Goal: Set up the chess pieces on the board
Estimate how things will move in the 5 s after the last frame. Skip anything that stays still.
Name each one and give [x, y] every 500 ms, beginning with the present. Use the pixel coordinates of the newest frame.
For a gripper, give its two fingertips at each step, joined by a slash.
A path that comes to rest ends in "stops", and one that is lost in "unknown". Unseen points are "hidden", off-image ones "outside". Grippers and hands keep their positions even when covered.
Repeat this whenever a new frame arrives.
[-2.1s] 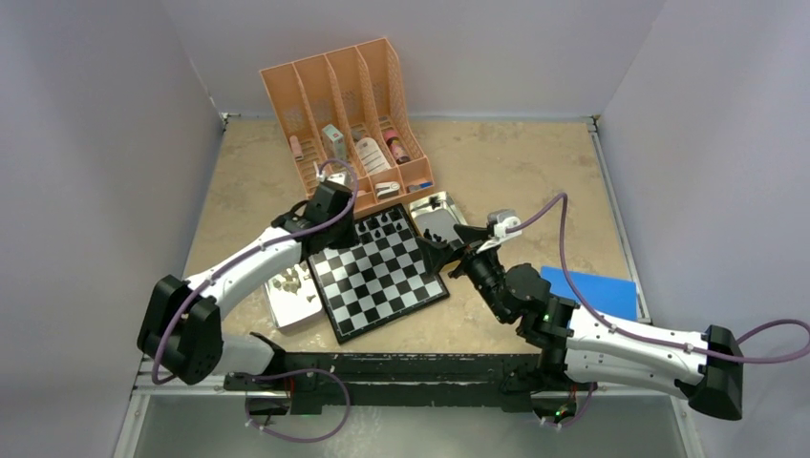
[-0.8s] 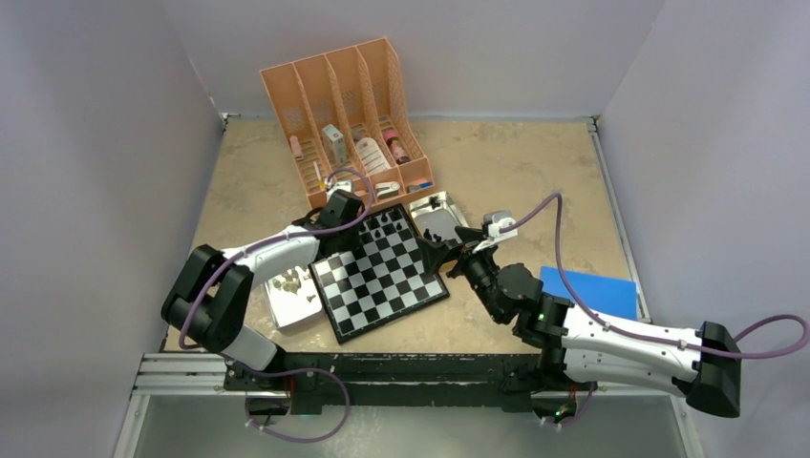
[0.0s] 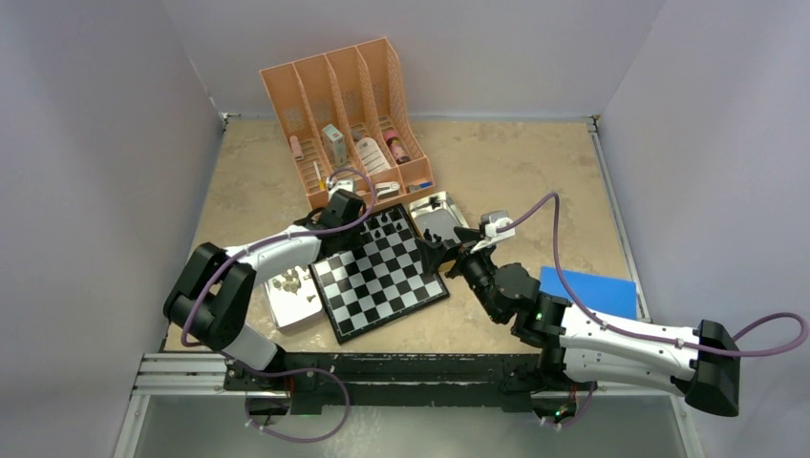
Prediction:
robot's left gripper: [353, 239]/[355, 239] [351, 243]/[357, 243] [349, 226]/[361, 225] [332, 217]/[357, 220] [344, 232]/[365, 241] [343, 232]/[364, 242] [343, 236]/[364, 245] [340, 235]/[360, 244] [335, 234]/[356, 243] stops
robot's right gripper: [417, 238]/[452, 227] [416, 238]/[452, 227] [413, 241]/[449, 231] [421, 218]/[452, 217] [430, 217]/[443, 217] [430, 221]/[440, 221] [422, 220]/[429, 220] [423, 221]/[430, 221] [428, 224]/[435, 224] stops

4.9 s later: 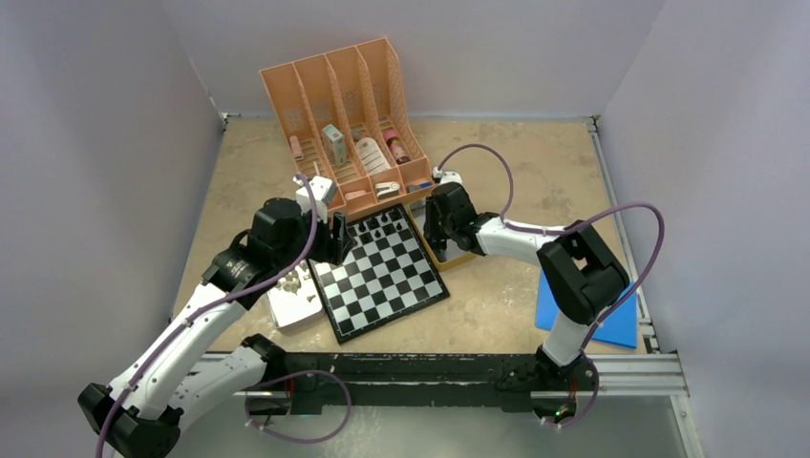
black chess piece: hidden hidden hidden hidden [434, 233] [434, 233] [434, 233] [434, 232] [433, 220] hidden [332, 227]
robot's left gripper: [332, 233]/[354, 241] [332, 233]/[353, 241] [338, 233]/[359, 240] [383, 206]/[398, 210] [430, 212]/[437, 215] [435, 220]/[440, 222] [430, 224]/[437, 228] [432, 226]/[435, 227] [434, 216]/[436, 217] [399, 207]/[402, 207] [322, 218]/[325, 217]
robot's right gripper: [425, 227]/[432, 227] [430, 226]/[435, 226] [429, 222]/[440, 221] [444, 199]/[470, 202] [488, 189]/[510, 190] [492, 195]/[514, 197] [496, 195]/[518, 197] [494, 197]/[515, 199] [484, 200]/[506, 202] [462, 207]/[491, 206] [452, 210]/[483, 208]

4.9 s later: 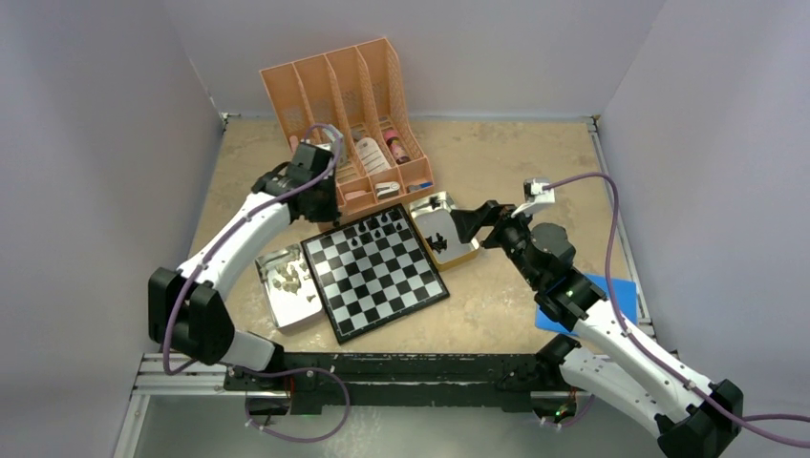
black chess piece: [335, 224] [324, 236] [315, 243] [314, 245] [314, 245] [314, 245] [314, 245] [314, 245] hidden hidden hidden
robot's left gripper: [335, 217]/[338, 217] [318, 224]/[321, 224] [315, 237]/[318, 236] [312, 239]/[315, 239] [313, 241]/[316, 240] [309, 243]/[318, 241] [316, 217]/[339, 212] [350, 230]/[369, 232] [344, 232]/[363, 240] stops
robot's right gripper: [453, 210]/[484, 208] [452, 211]/[483, 208] [452, 211]/[483, 209] [452, 213]/[482, 209] [453, 213]/[483, 209] [451, 214]/[481, 209] [442, 218]/[474, 216] [440, 202]/[459, 203] [444, 224]/[452, 224] [442, 233]/[450, 233] [442, 239]/[448, 238]

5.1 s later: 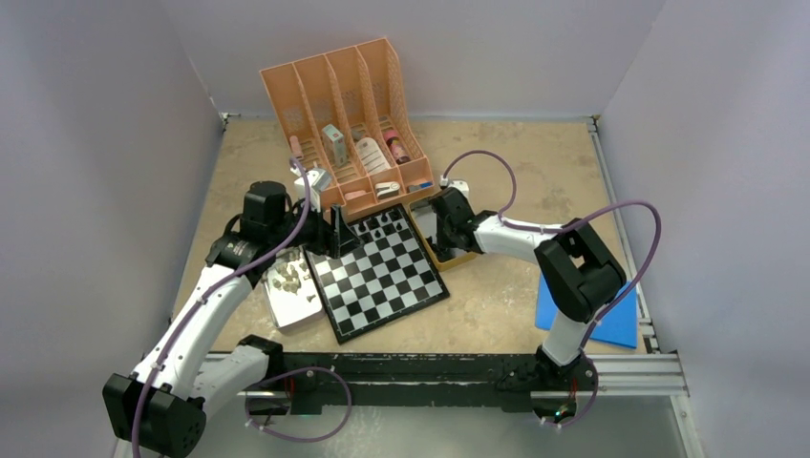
robot's left gripper: [343, 234]/[363, 242] [344, 234]/[363, 242] [344, 235]/[363, 242] [345, 235]/[364, 242] [353, 232]/[368, 233] [371, 221]/[380, 219] [380, 222]/[385, 221] [383, 230]/[387, 228] [391, 236]/[393, 235] stops
robot's right gripper: [442, 239]/[447, 238] [438, 237]/[450, 236] [440, 235]/[446, 234] [441, 234]/[445, 234] [441, 224]/[445, 223] [406, 230]/[410, 228] [392, 235]/[397, 231] [390, 238]/[394, 234] [389, 239]/[393, 235] [389, 240]/[393, 236] [388, 242]/[409, 224]

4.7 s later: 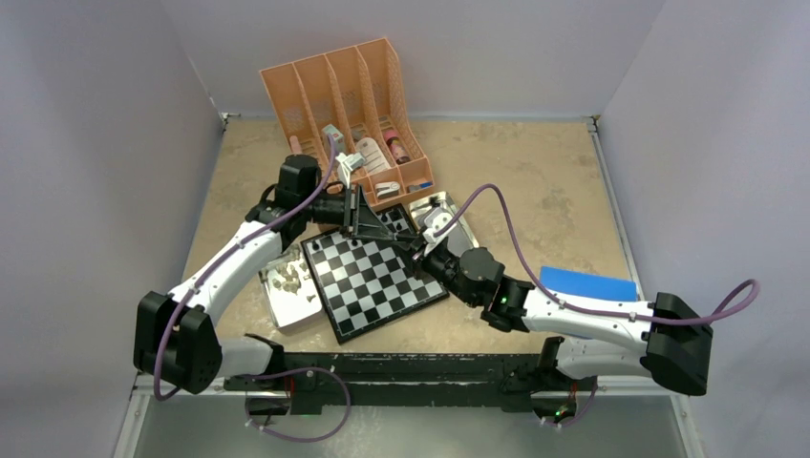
black chess piece: [390, 237] [384, 229] [375, 224] hidden hidden hidden hidden hidden hidden [333, 239] hidden
robot's left gripper: [393, 237]/[394, 237] [386, 227]/[387, 227] [372, 220]/[373, 220] [342, 235]/[344, 235] [340, 245]/[342, 245] [343, 244]/[345, 244] [342, 243]/[345, 243] [338, 245]/[346, 244] [338, 228]/[354, 225] [335, 214]/[356, 217] [334, 232]/[354, 237]
robot's right gripper: [390, 240]/[394, 236] [399, 236]/[431, 213] [420, 238]/[452, 221] [418, 244]/[450, 226] [420, 245]/[451, 227] [415, 248]/[446, 230] [411, 251]/[442, 232] [409, 252]/[441, 233] [408, 251]/[441, 236] [432, 228]/[449, 226] [439, 228]/[450, 227]

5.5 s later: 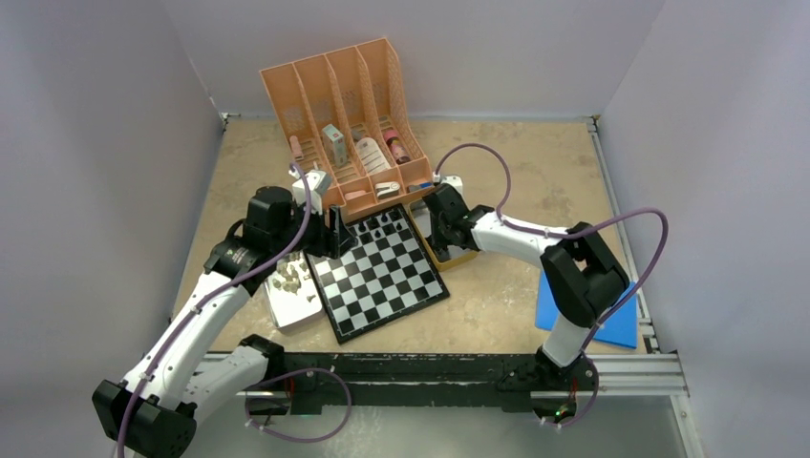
black chess piece: [437, 247] [437, 247] [438, 245] [416, 239] [393, 233] stops
robot's left gripper: [338, 234]/[356, 240] [338, 234]/[357, 240] [339, 234]/[357, 240] [354, 234]/[368, 236] [382, 224]/[390, 224] stops
robot's right gripper: [438, 236]/[448, 235] [442, 241]/[448, 240] [443, 235]/[449, 234] [440, 216]/[446, 216] [390, 235]/[395, 231] stops

